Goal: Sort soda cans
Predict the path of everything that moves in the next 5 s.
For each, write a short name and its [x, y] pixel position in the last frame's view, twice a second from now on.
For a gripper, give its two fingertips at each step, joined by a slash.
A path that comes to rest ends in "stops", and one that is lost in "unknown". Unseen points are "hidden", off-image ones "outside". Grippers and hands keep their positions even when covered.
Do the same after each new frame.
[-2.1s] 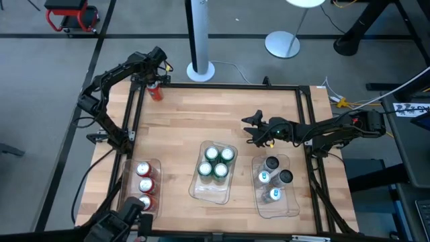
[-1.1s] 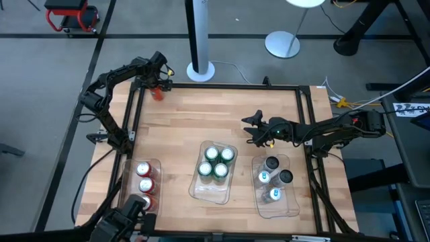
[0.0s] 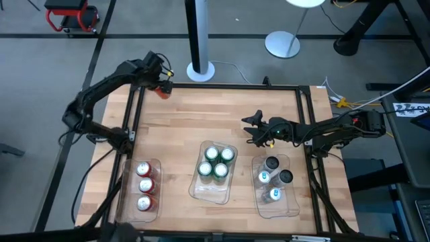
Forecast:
red soda can: [161, 89] [168, 113] [161, 138] [150, 158] [138, 172] [130, 181] [130, 183] [131, 185] stops
robot's left gripper: [156, 86]/[166, 89] [167, 105]/[176, 111] [158, 130]/[166, 137] [147, 150]/[156, 156] [134, 165]/[145, 170] [120, 175]/[132, 181] [124, 180]/[136, 187] [127, 181]/[139, 189] [133, 184]/[143, 192] [132, 184]/[143, 194] [129, 179]/[140, 190]

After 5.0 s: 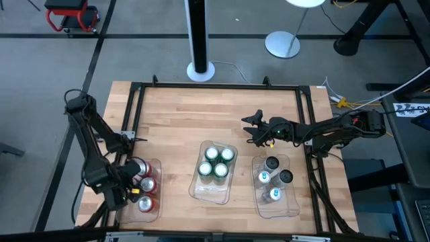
robot's left gripper: [129, 179]/[140, 190] [130, 170]/[139, 180] [156, 150]/[158, 164] [177, 138]/[178, 154] [186, 122]/[186, 137] [183, 109]/[186, 122] [181, 112]/[184, 125] [179, 113]/[182, 126] [180, 113]/[182, 127] stops
robot's right gripper: [243, 127]/[242, 119] [244, 128]/[242, 120] [245, 125]/[243, 116] [243, 126]/[241, 119] [243, 119]/[241, 111] [247, 115]/[247, 106] [257, 118]/[259, 108] [263, 117]/[267, 107] [264, 124]/[266, 114] [264, 130]/[266, 121] [267, 129]/[270, 120]

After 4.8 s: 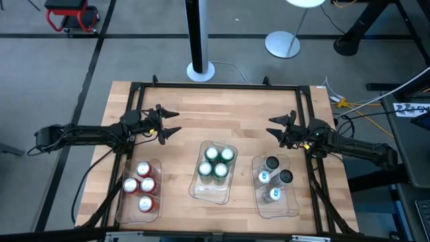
robot's left gripper: [180, 115]/[182, 128] [178, 119]/[180, 132] [173, 118]/[174, 131] [169, 118]/[171, 132] stops

